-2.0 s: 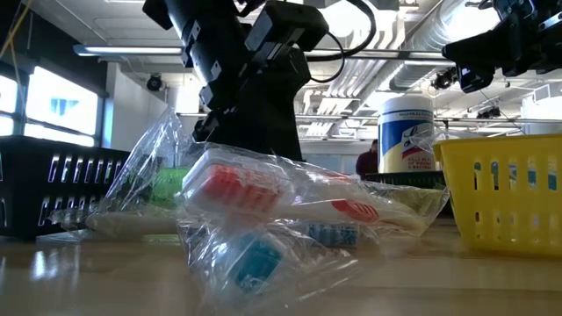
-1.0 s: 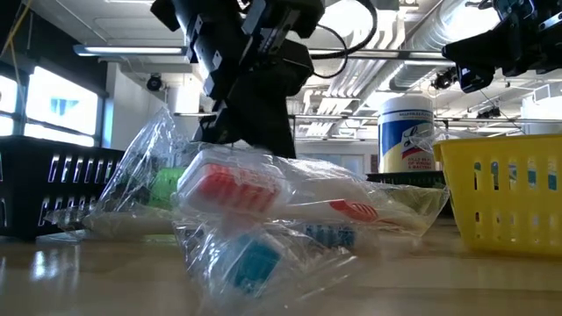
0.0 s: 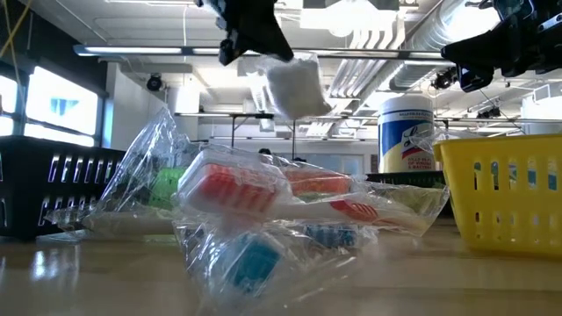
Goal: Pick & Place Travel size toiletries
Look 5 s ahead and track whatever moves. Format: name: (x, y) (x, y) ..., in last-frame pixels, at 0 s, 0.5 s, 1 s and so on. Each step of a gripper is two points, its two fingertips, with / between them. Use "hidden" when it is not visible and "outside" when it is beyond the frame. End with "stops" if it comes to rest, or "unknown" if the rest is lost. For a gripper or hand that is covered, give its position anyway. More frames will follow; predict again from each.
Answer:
white cotton pads in clear bag: (294, 86) (293, 99) (293, 127) (301, 151) (308, 145) (305, 149) (312, 166) (315, 175) stops
robot's left gripper: (290, 61)/(290, 61) (286, 82)/(286, 82) (291, 105)/(291, 105) (295, 134)/(295, 134) (301, 125)/(301, 125) (303, 121)/(303, 122) (302, 120)/(304, 123) (316, 118)/(323, 113) (339, 105)/(345, 96) stops
robot's right gripper: (443, 53)/(443, 53) (442, 54)/(441, 55) (441, 42)/(440, 42) (441, 43)/(441, 43) (441, 43)/(441, 43) (441, 43)/(441, 43) (442, 42)/(441, 43) (442, 18)/(442, 18) (442, 11)/(442, 12) (442, 22)/(441, 22) (441, 21)/(440, 21)

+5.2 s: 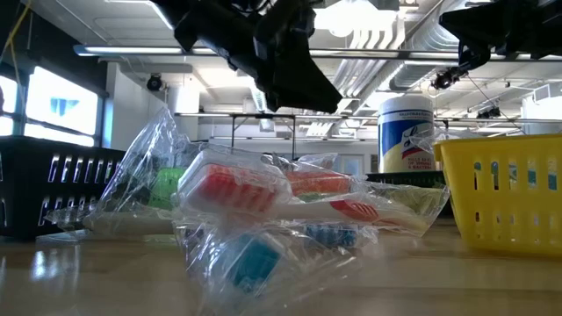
robot's left gripper: (337, 109)/(341, 100) (306, 94)/(305, 85) (254, 51)/(246, 42) (217, 41)/(206, 31) (197, 38)/(186, 29) (196, 41)/(184, 32) (195, 44)/(183, 35) (195, 45)/(183, 36) (195, 51)/(184, 43) (204, 77)/(200, 70) (219, 106)/(221, 98)
robot's right gripper: (441, 20)/(440, 21) (441, 20)/(441, 21) (437, 11)/(437, 11) outside (421, 7)/(421, 8) (378, 24)/(378, 24) (339, 61)/(339, 61) (316, 112)/(316, 112) (299, 100)/(299, 100) (321, 35)/(320, 35) (353, 49)/(353, 49)

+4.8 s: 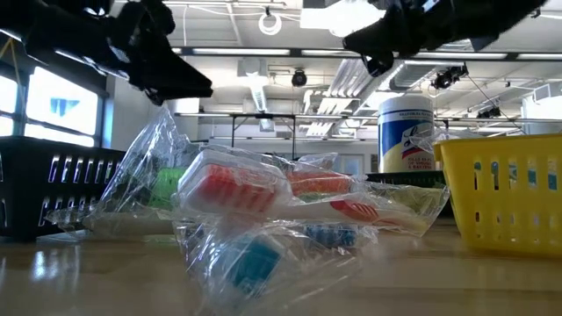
robot's left gripper: (214, 92)/(213, 85) (222, 129)/(227, 124) (232, 153)/(237, 150) (231, 181)/(237, 181) (237, 187)/(243, 185) (243, 199)/(248, 200) (230, 203)/(235, 206) (226, 205)/(231, 207) (226, 206)/(231, 207) (232, 205)/(233, 206) (241, 175)/(242, 175)
robot's right gripper: (345, 44)/(345, 44) (368, 26)/(367, 27) (399, 17)/(398, 18) (415, 4)/(415, 4) stops

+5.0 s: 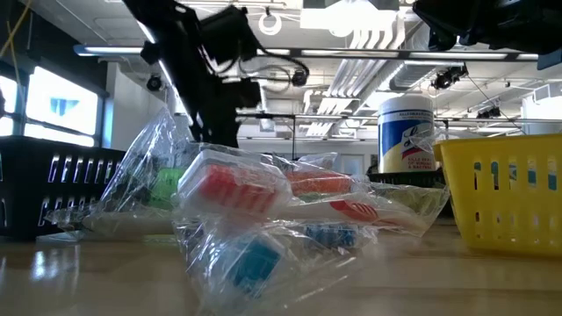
small white packet: hidden (190, 111) (158, 117) (155, 122) hidden hidden hidden hidden hidden hidden hidden
robot's left gripper: (241, 175)/(242, 175) (198, 119)/(198, 118) (152, 143)/(153, 143) (143, 154)/(145, 154) (155, 145)/(161, 145) (207, 113)/(207, 112) (211, 79)/(210, 78) (215, 65)/(215, 64) (243, 60)/(243, 59) (284, 56)/(284, 55) (235, 78)/(236, 76)
robot's right gripper: (414, 7)/(414, 7) (414, 8)/(414, 8) (414, 10)/(414, 10) (414, 10)/(414, 10) (414, 10)/(414, 11) (414, 10)/(414, 11) (412, 14)/(411, 15) (398, 29)/(398, 30) (401, 26)/(400, 27) (410, 21)/(410, 22) (411, 31)/(410, 31)

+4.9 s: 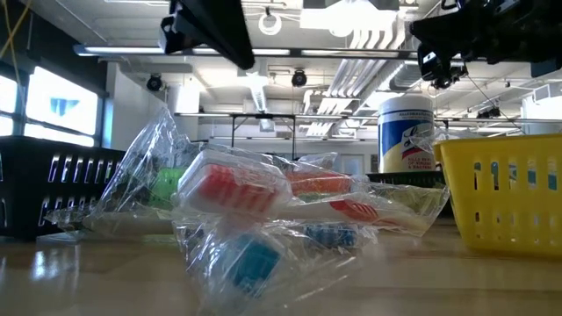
black comb in clear wrapper: hidden hidden hidden hidden hidden hidden hidden hidden hidden (281, 184) (271, 167)
wrapped blue toothbrush: (262, 260) (262, 260) (262, 260) (262, 260) (262, 260) (264, 261) (270, 262) (277, 265) (279, 266) stops
robot's left gripper: (251, 72)/(253, 71) (225, 81)/(228, 76) (214, 99)/(240, 61) (229, 133)/(261, 108) (232, 194)/(264, 187) (230, 213)/(260, 211) (237, 214)/(246, 213) (240, 214)/(242, 213) (259, 176)/(259, 176) (261, 165)/(261, 165) (261, 164)/(261, 164)
robot's right gripper: (411, 28)/(410, 29) (412, 37)/(412, 38) (414, 36)/(414, 36) (414, 36)/(414, 37) (415, 41)/(414, 42) stops

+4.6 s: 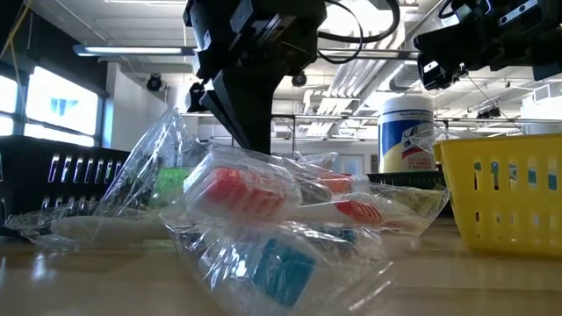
black comb in clear wrapper: (281, 184) (268, 163) (255, 141) (240, 127) (245, 148) (249, 161) hidden hidden hidden hidden hidden
robot's left gripper: (261, 165)/(261, 165) (260, 160)/(260, 160) (249, 125)/(249, 125) (239, 97)/(239, 97) (191, 66)/(191, 65) (186, 35)/(186, 35) (220, 74)/(224, 69) (227, 111)/(231, 102) (253, 136)/(259, 138) (266, 164)/(271, 170) (268, 165)/(272, 173)

